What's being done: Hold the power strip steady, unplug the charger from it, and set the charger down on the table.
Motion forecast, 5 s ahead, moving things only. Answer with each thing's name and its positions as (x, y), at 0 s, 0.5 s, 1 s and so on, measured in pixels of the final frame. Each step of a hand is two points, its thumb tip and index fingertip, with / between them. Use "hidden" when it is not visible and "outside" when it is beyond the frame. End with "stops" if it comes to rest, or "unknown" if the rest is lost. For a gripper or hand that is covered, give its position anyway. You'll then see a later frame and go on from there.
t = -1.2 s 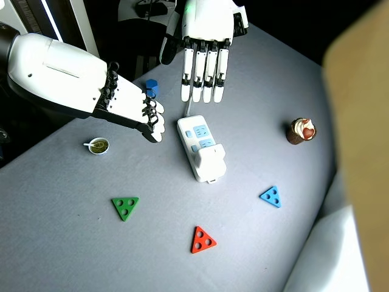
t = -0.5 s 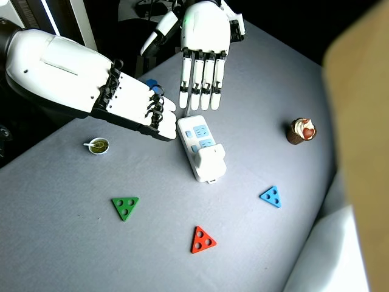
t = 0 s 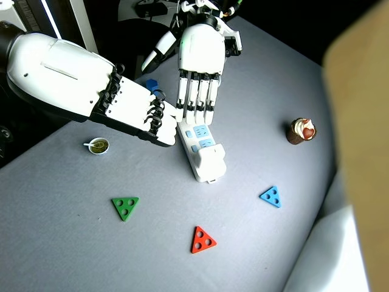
left robot hand: (137, 113)/(174, 112) (131, 121)/(168, 129) (131, 130)/(167, 147) (154, 145)/(186, 165) (179, 150)/(209, 170) (192, 150)/(226, 165) (193, 151)/(223, 164) (194, 153)/(221, 162) (196, 155)/(219, 160) (196, 154)/(219, 159) (196, 153)/(221, 157)
right robot hand: (145, 70)/(179, 120) (147, 79)/(180, 128) (148, 88)/(181, 135) (149, 91)/(183, 136) (147, 91)/(182, 138) stops

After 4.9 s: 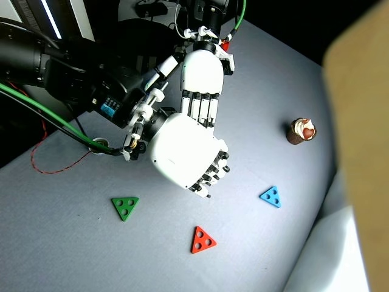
left robot hand: (197, 153)/(222, 157) (194, 153)/(219, 157) (194, 153)/(219, 157) (198, 150)/(224, 156) (190, 152)/(216, 158) (167, 157)/(192, 162) (157, 159)/(187, 161) (153, 152)/(189, 154) (144, 134)/(173, 140) (123, 136)/(151, 135) (119, 130)/(147, 126)
right robot hand: (146, 91)/(183, 137) (140, 89)/(181, 136) (140, 89)/(181, 136) (142, 89)/(179, 136) (143, 89)/(179, 136) (144, 89)/(180, 135) (145, 89)/(180, 135) (145, 89)/(180, 135) (145, 87)/(179, 135) (146, 85)/(181, 133) (150, 80)/(189, 132)

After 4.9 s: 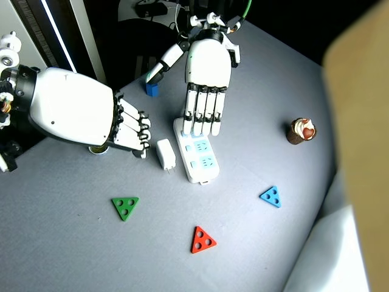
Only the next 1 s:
left robot hand: (119, 129)/(146, 125) (120, 133)/(150, 132) (117, 134)/(146, 133)
right robot hand: (149, 82)/(187, 133) (153, 74)/(197, 128) (151, 69)/(196, 124)

